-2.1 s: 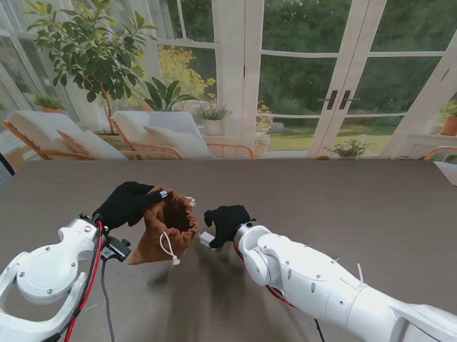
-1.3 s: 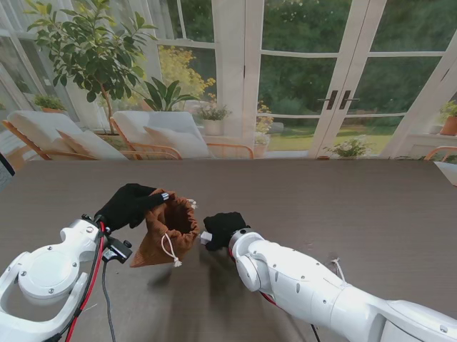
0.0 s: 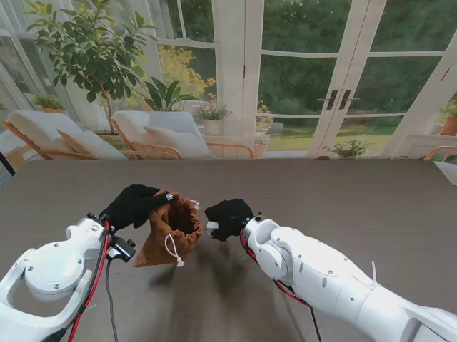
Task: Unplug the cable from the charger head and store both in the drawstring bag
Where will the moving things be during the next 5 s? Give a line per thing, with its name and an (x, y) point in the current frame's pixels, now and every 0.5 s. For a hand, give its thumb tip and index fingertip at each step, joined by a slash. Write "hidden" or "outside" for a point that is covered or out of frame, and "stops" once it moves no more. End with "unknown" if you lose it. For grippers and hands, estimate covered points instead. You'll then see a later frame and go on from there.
brown drawstring bag: (171, 232) (172, 231) (174, 230) (177, 231) (180, 229) (184, 226) (189, 222) (189, 222) (190, 222) (196, 223) (200, 229)
white charger head: (214, 227) (219, 214) (223, 200) (220, 202) (210, 208) (202, 204) (202, 204) (204, 207) (204, 212) hidden hidden
left hand: (171, 197)/(165, 192) (173, 196)/(167, 192) (176, 195)/(171, 190) (179, 195)/(173, 191) (182, 194)/(177, 190) (186, 192)/(180, 187) (191, 187)/(186, 182) (194, 187)/(189, 182) (199, 187)/(193, 183) (201, 189)/(195, 185) (202, 193)/(196, 188)
right hand: (213, 234)/(209, 219) (218, 222)/(214, 206) (223, 208)/(219, 191) (219, 210)/(215, 192) (210, 216)/(205, 198) (201, 212)/(198, 194) (198, 214)/(195, 192) (199, 217)/(196, 197) (200, 220)/(196, 202) (199, 218)/(195, 206) (207, 208)/(209, 198)

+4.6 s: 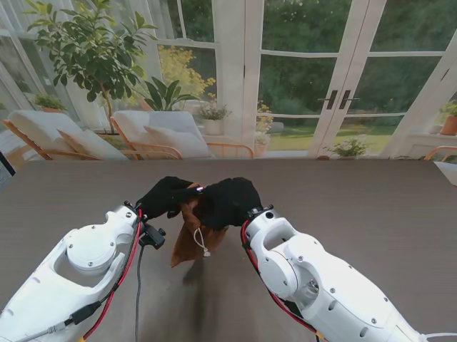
brown drawstring bag: (198, 224) (200, 230) (201, 233) (200, 232) (200, 231) (200, 231) (200, 232) (200, 232) (201, 233) (203, 234) (205, 235)
left hand: (201, 190)/(196, 185) (202, 194)/(196, 189) (202, 197)/(197, 190) (203, 197)/(199, 189) (204, 197)/(200, 187) (204, 197)/(200, 188) (204, 198)/(201, 188) (204, 198)/(202, 188) (204, 199)/(202, 189) stops
right hand: (199, 218)/(195, 207) (209, 205)/(213, 195) (216, 199)/(223, 189) (222, 198)/(226, 185) (227, 197)/(228, 182) (229, 207)/(228, 190) (229, 217)/(227, 199) (226, 220)/(226, 205) (227, 215)/(228, 205) (232, 208)/(233, 199) (236, 201)/(238, 193)

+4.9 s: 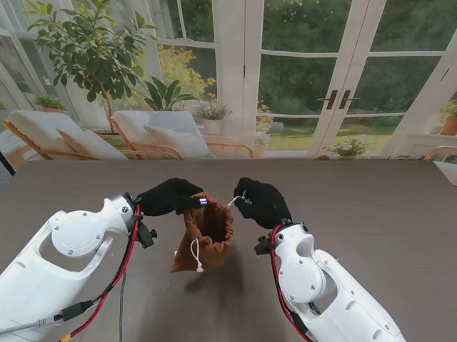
brown drawstring bag: (205, 235) (207, 236) (208, 236) (209, 234) (214, 228) (217, 222) (220, 217) (225, 220) (233, 216) stops
left hand: (205, 202)/(202, 192) (205, 203)/(202, 192) (206, 204)/(202, 193) (206, 203)/(201, 193) (207, 200)/(201, 189) (207, 197)/(200, 187) (199, 194)/(199, 187) (193, 203)/(187, 195) (201, 218)/(189, 210) (209, 232)/(197, 225) (216, 238)/(207, 229)
right hand: (236, 202)/(237, 194) (238, 197)/(240, 188) (236, 191)/(239, 184) (237, 186)/(239, 177) (238, 179)/(241, 171) (240, 174)/(243, 166) (241, 171)/(244, 162) (241, 167)/(244, 158) (240, 164)/(243, 155) stops

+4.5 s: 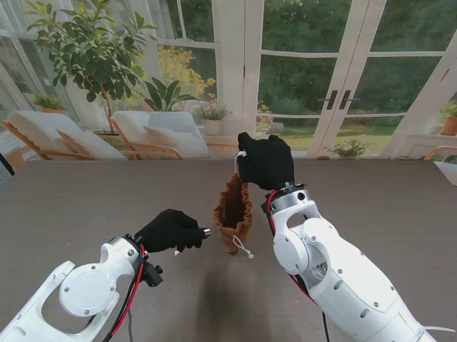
brown drawstring bag: (233, 213) (234, 215) (235, 216) (239, 215) (240, 217) (243, 217) (242, 218) (240, 219) (239, 220) stops
left hand: (209, 232)/(197, 225) (216, 238)/(208, 229) (224, 241)/(217, 230) (232, 234)/(224, 224) (233, 242)/(228, 228) (227, 234)/(226, 223) (216, 236)/(215, 226) (208, 239)/(206, 230) (204, 238)/(204, 228) (202, 239)/(204, 227) (205, 240)/(208, 230)
right hand: (239, 159)/(241, 150) (241, 161)/(243, 152) (243, 163)/(245, 153) (243, 165)/(246, 155) (243, 166)/(246, 156) (244, 166)/(246, 157) (247, 166)/(250, 156) (249, 166)/(253, 156) stops

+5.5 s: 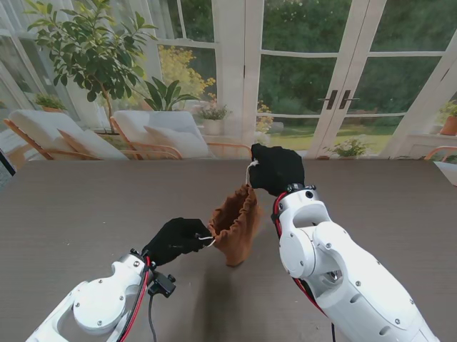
brown drawstring bag: (236, 224) (236, 224) (236, 224) (236, 224) (235, 224) (234, 224) (234, 225) (234, 226) (230, 230) (225, 233) (224, 234)
left hand: (208, 242)/(210, 233) (209, 242)/(210, 232) (211, 244)/(209, 233) (210, 241)/(209, 231) (208, 236)/(206, 226) (204, 232)/(201, 223) (202, 232)/(199, 224) (202, 231)/(199, 226) (198, 230)/(195, 226) (190, 227)/(188, 222) (189, 227)/(187, 222)
right hand: (251, 169)/(253, 159) (251, 168)/(253, 159) (251, 168)/(253, 159) (251, 169)/(253, 159) (251, 170)/(253, 160) (250, 171)/(252, 161) (252, 170)/(253, 160) (251, 172)/(252, 162) (248, 175)/(247, 166) (251, 176)/(248, 167) (256, 176)/(252, 168)

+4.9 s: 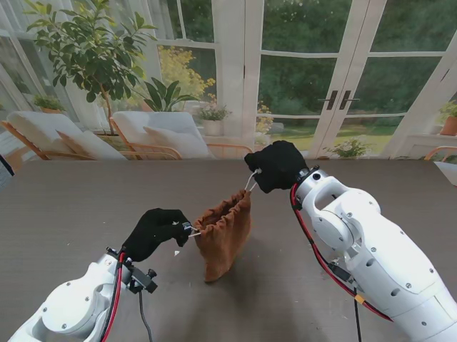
left hand: (189, 227)/(187, 222) (187, 231)/(186, 227) (183, 233)/(182, 228) (179, 233)/(178, 228) (177, 233)/(175, 228) (173, 234)/(173, 229) (172, 233)/(171, 229) (168, 234)/(168, 229) (168, 232)/(167, 228) (169, 229)/(168, 225) (173, 223)/(171, 216)
right hand: (256, 176)/(251, 167) (258, 179)/(253, 171) (260, 181)/(255, 173) (261, 183)/(256, 175) (263, 184)/(258, 177) (267, 183)/(262, 176) (270, 182)/(265, 175) (272, 181)/(267, 174) stops

